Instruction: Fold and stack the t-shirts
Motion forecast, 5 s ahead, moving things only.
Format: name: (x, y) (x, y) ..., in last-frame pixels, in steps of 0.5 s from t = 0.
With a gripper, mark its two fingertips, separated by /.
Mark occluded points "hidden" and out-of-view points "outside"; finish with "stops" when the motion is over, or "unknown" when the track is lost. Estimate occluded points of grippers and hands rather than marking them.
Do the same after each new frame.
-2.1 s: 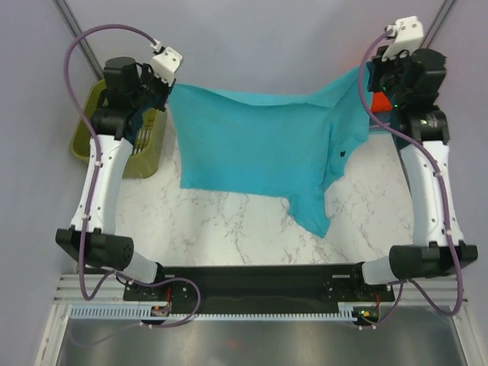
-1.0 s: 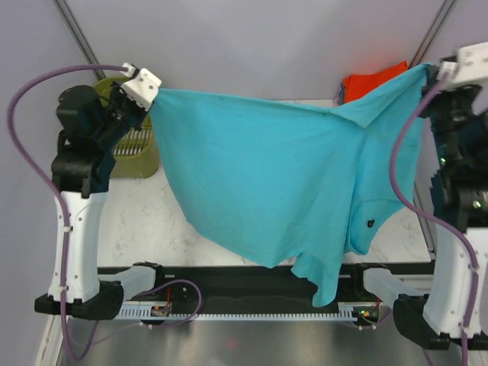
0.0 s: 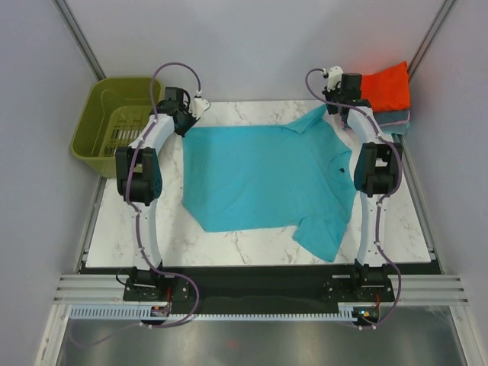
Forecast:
teal t-shirt: (271, 179) (271, 181) (271, 179) (272, 185) (274, 190) stops
robot's left gripper: (184, 131)/(184, 131) (183, 135)/(183, 135) (181, 125)/(181, 125) (183, 135)/(183, 135) (183, 145)/(183, 145) (183, 156)/(183, 156) (175, 161)/(188, 169) (191, 152)/(210, 164) (208, 179)/(225, 188) (210, 188)/(226, 198) (212, 192)/(228, 201)
robot's right gripper: (328, 106)/(328, 106) (323, 114)/(323, 114) (331, 111)/(331, 111) (334, 128)/(334, 128) (340, 132)/(340, 132) (337, 146)/(337, 146) (335, 150)/(335, 150) (335, 149)/(335, 149) (334, 142)/(334, 142) (332, 141)/(341, 138) (312, 167)/(316, 166)

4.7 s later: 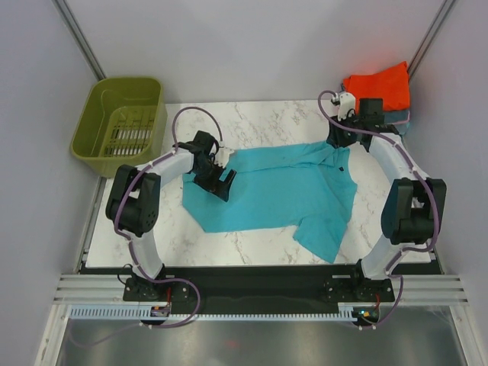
robot's right gripper: (327, 142)/(333, 139) (308, 172)/(311, 171) (306, 164)/(310, 162) (305, 161)/(310, 160) (304, 166)/(308, 164) (304, 167)/(308, 164) (304, 166)/(308, 164) (306, 164)/(307, 163) (306, 164)/(306, 164) (307, 163)/(307, 163) (304, 169)/(307, 168)

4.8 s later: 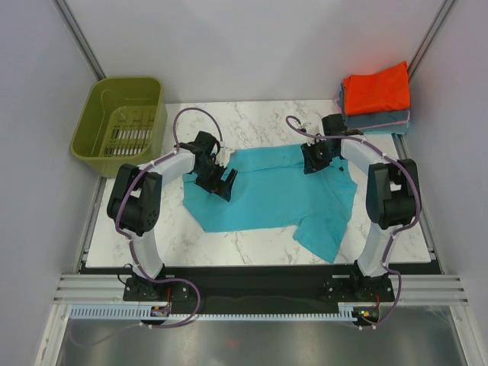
teal t-shirt: (276, 192) (276, 192) (276, 192) (276, 192) (276, 192) (276, 194) (276, 195) (276, 193) (275, 183) (275, 178) (274, 176)
robot's left gripper: (213, 191)/(229, 200) (213, 191)/(230, 199) (213, 191)/(230, 199) (213, 191)/(230, 199) (213, 191)/(230, 199) (214, 191)/(231, 199) (214, 180)/(231, 188) (198, 164)/(216, 168) (197, 145)/(215, 150) (197, 139)/(216, 145) (209, 180)/(227, 183)
robot's right gripper: (305, 172)/(308, 170) (303, 165)/(306, 163) (304, 165)/(307, 164) (306, 164)/(306, 164) (308, 162)/(308, 162) (300, 182)/(301, 182) (312, 150)/(319, 148) (318, 149)/(323, 147) (326, 144)/(332, 143) (328, 140)/(335, 139) (342, 154)/(347, 155)

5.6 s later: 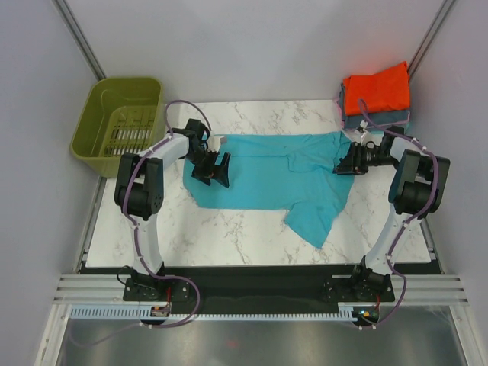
robot's right gripper: (334, 171)/(337, 172) (332, 172)/(335, 173) (328, 166)/(331, 167) (326, 167)/(326, 167) (331, 159)/(331, 159) (331, 165)/(335, 166) (300, 151)/(304, 145) (291, 164)/(295, 160) (290, 163)/(294, 159) (290, 166)/(294, 162) (291, 168)/(294, 166)

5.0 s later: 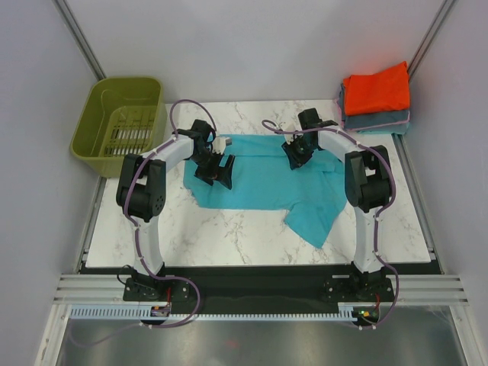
teal t-shirt: (274, 176) (274, 177) (274, 178) (274, 177) (274, 176) (274, 174) (271, 164) stops
robot's left gripper: (214, 184)/(231, 188) (214, 184)/(231, 188) (214, 184)/(231, 188) (213, 182)/(231, 186) (199, 150)/(217, 152) (197, 145)/(216, 149) (194, 137)/(213, 141) (185, 133)/(207, 136) (174, 192)/(191, 182) (182, 175)/(190, 170) (185, 188)/(197, 185)
robot's right gripper: (291, 168)/(293, 166) (293, 168)/(293, 168) (292, 170)/(292, 170) (294, 163)/(300, 159) (320, 148)/(327, 147) (320, 144)/(327, 142) (320, 135)/(328, 133) (325, 119)/(335, 116) (312, 161)/(321, 159) (312, 167)/(320, 166) (310, 169)/(318, 168)

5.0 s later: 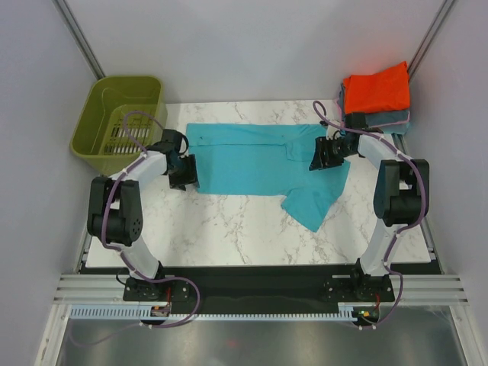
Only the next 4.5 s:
robot's left gripper: (185, 188)/(197, 185) (178, 184)/(188, 183) (180, 182)/(189, 182) (184, 180)/(194, 180) (188, 180)/(192, 180) (188, 182)/(192, 182) (190, 183)/(190, 183) (176, 192)/(180, 192) (172, 171)/(187, 174) (183, 181)/(195, 188)
robot's right gripper: (310, 169)/(318, 168) (310, 170)/(317, 169) (310, 170)/(317, 169) (309, 173)/(316, 172) (309, 173)/(316, 172) (309, 173)/(315, 172) (309, 173)/(315, 172) (309, 172)/(315, 172) (315, 176)/(321, 171) (312, 210)/(315, 199)

